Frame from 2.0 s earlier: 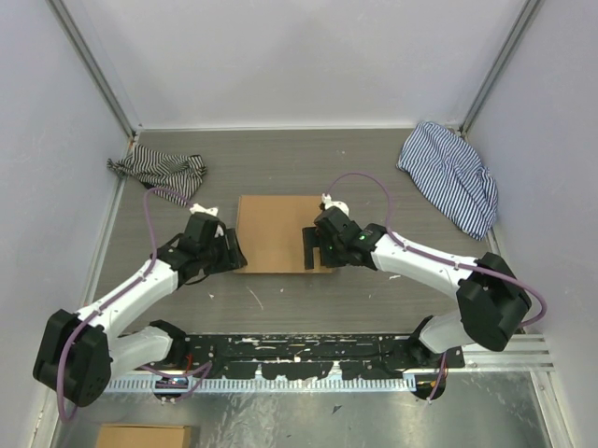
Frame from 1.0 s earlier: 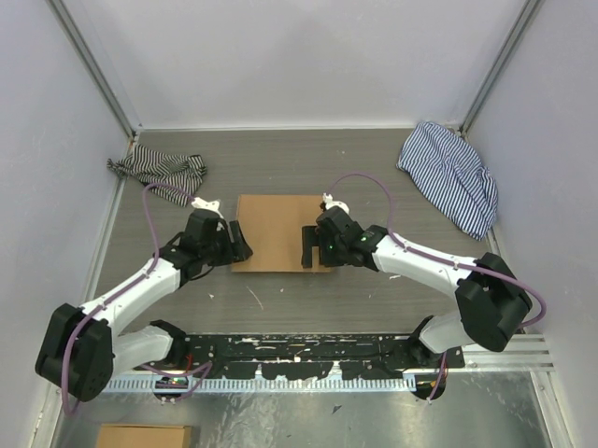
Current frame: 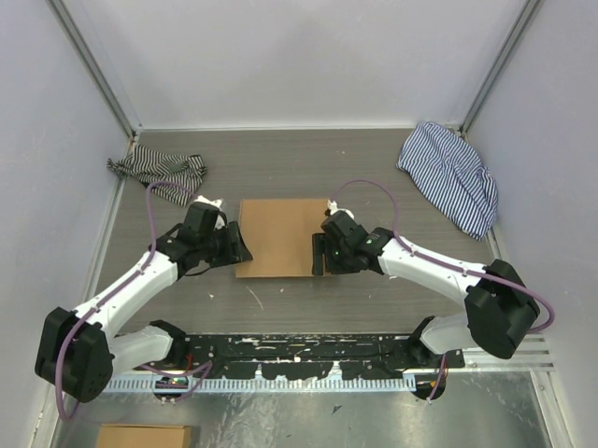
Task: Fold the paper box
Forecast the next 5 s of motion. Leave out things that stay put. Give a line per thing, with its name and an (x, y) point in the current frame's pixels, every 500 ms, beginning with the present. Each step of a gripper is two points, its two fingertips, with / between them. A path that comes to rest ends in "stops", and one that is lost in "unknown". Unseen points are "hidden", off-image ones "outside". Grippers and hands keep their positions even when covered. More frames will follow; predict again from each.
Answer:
robot's left gripper: (236, 260)/(251, 257) (233, 263)/(253, 258) (233, 268)/(254, 262) (237, 269)/(256, 263) (234, 273)/(252, 268) (236, 276)/(252, 272) (237, 279)/(251, 275) (237, 279)/(251, 275) (240, 280)/(251, 276) (234, 280)/(248, 276) (233, 281)/(247, 278)

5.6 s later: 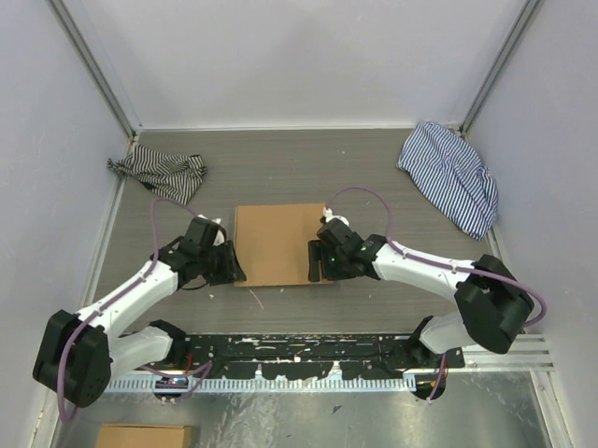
brown cardboard box: (281, 245) (285, 240) (287, 238) (287, 238) (287, 237) (289, 234) (291, 231) (288, 242) (290, 249) (287, 248) (277, 239)
robot's left gripper: (234, 280)/(244, 277) (225, 278)/(235, 276) (224, 271)/(234, 268) (247, 272)/(247, 272) (252, 282)/(252, 282) (262, 278)/(262, 278) (280, 265)/(280, 265) (264, 273)/(268, 273) (298, 288)/(305, 289) (327, 302)/(332, 303) (323, 289)/(328, 290)
robot's right gripper: (310, 278)/(332, 276) (314, 277)/(334, 275) (303, 238)/(327, 236) (301, 172)/(301, 172) (288, 194)/(288, 194) (278, 207)/(278, 207) (273, 201)/(273, 201) (286, 211)/(286, 211) (297, 213)/(297, 213) (306, 223)/(306, 223) (303, 220)/(303, 219)

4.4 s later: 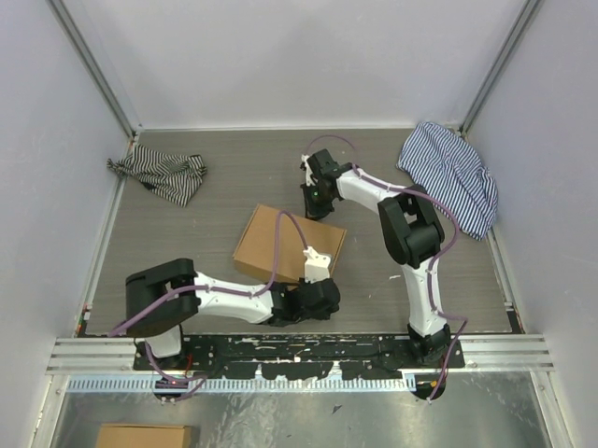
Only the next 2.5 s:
brown cardboard box: (289, 249) (279, 241) (278, 238) (278, 235) stops
robot's left gripper: (326, 303)/(332, 304) (325, 290)/(330, 292) (328, 275)/(332, 276) (317, 274)/(333, 278) (302, 249)/(332, 257) (205, 241)/(237, 236)
robot's right gripper: (306, 223)/(306, 223) (303, 221)/(303, 221) (300, 206)/(300, 206) (310, 205)/(311, 205) (313, 171)/(342, 170) (350, 216)/(383, 218)

